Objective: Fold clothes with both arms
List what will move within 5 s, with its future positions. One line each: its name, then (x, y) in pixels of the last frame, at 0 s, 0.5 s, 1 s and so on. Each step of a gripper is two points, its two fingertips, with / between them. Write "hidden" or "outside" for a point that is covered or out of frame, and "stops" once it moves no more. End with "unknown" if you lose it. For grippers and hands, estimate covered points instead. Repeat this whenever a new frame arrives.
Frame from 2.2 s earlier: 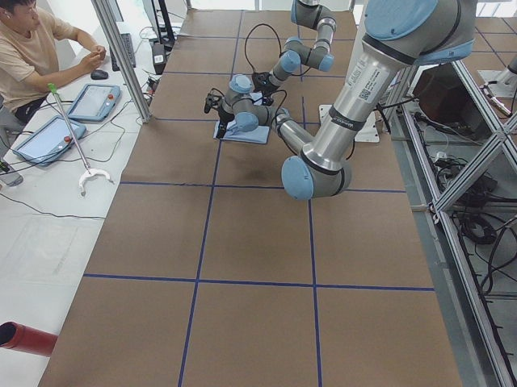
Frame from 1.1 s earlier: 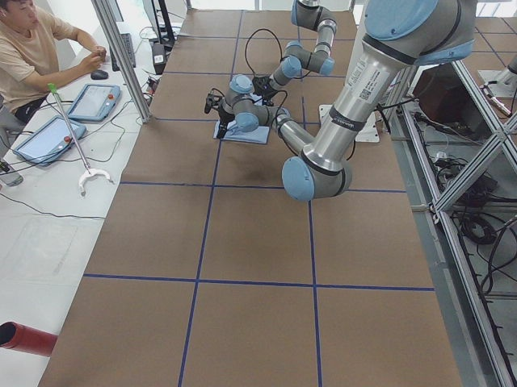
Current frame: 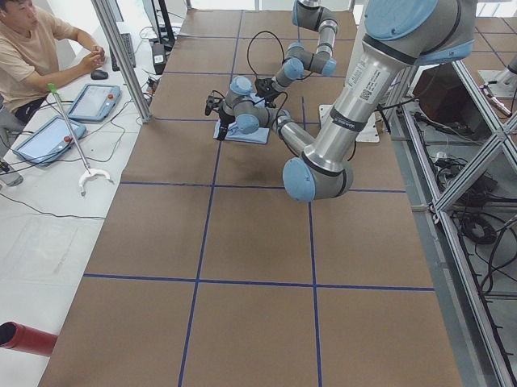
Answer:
robot's right gripper: (262, 113)/(257, 98) (260, 112)/(256, 99) (256, 108)/(255, 103) (247, 100)/(247, 100) (232, 98)/(232, 97) (221, 98)/(219, 89) (225, 102)/(223, 87) (244, 112)/(240, 98) (251, 114)/(247, 104) (257, 115)/(253, 105) (258, 115)/(254, 106)

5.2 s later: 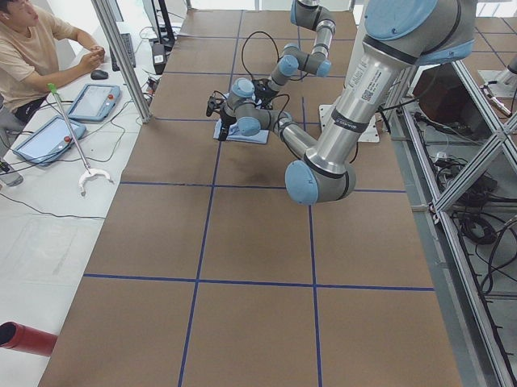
robot's left gripper: (220, 140)/(223, 124) (220, 140)/(223, 124) (220, 140)/(223, 125) (220, 141)/(224, 125) (220, 141)/(224, 125) (220, 141)/(224, 125) (221, 141)/(224, 125) (223, 136)/(225, 121) (226, 131)/(227, 118) (219, 125)/(219, 118) (214, 125)/(214, 118)
robot's right gripper: (258, 115)/(254, 106) (260, 116)/(256, 107) (259, 114)/(257, 109) (252, 107)/(251, 106) (235, 100)/(235, 99) (222, 98)/(222, 97) (215, 97)/(214, 92) (207, 86)/(206, 74) stops

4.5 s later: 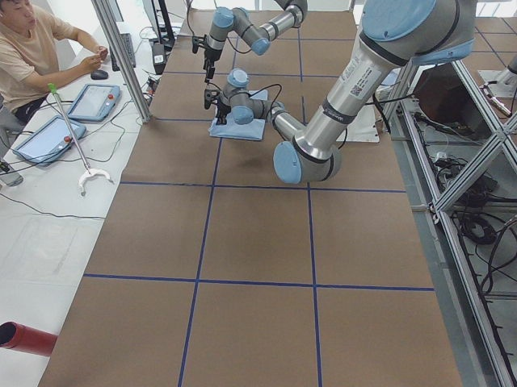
light blue folded shirt: (239, 114) (239, 114) (239, 114) (239, 114) (239, 114) (236, 117) (232, 121) stops
robot's left gripper: (218, 125)/(218, 118) (214, 125)/(214, 118) (214, 128)/(213, 121) (216, 128)/(215, 122) (218, 127)/(218, 124) (209, 130)/(209, 130) (200, 139)/(200, 139) (203, 136)/(204, 126) (199, 140)/(207, 126) (184, 181)/(200, 165) (206, 246)/(219, 223)
robot's right gripper: (207, 83)/(205, 71) (207, 84)/(205, 72) (207, 83)/(206, 72) (207, 83)/(206, 72) (207, 84)/(206, 72) (207, 84)/(206, 72) (208, 84)/(206, 72) (208, 79)/(207, 68) (209, 47)/(206, 38) (221, 11)/(217, 3) (252, 8)/(249, 2)

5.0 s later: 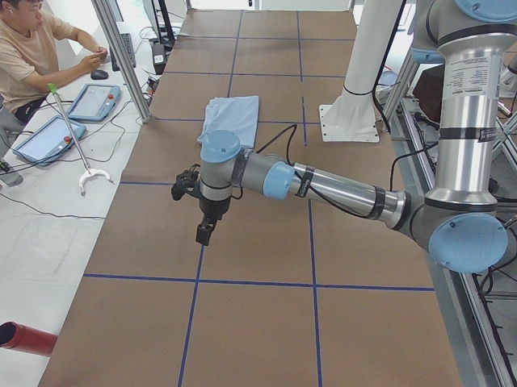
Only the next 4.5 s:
robot's left gripper: (205, 242)/(217, 219) (224, 275)/(236, 249) (229, 277)/(239, 250) (223, 273)/(235, 247) (233, 278)/(243, 250) (236, 279)/(245, 251) (241, 280)/(249, 252) (238, 277)/(247, 249) stops
robot's right gripper: (250, 8)/(246, 1) (272, 8)/(269, 1) stops

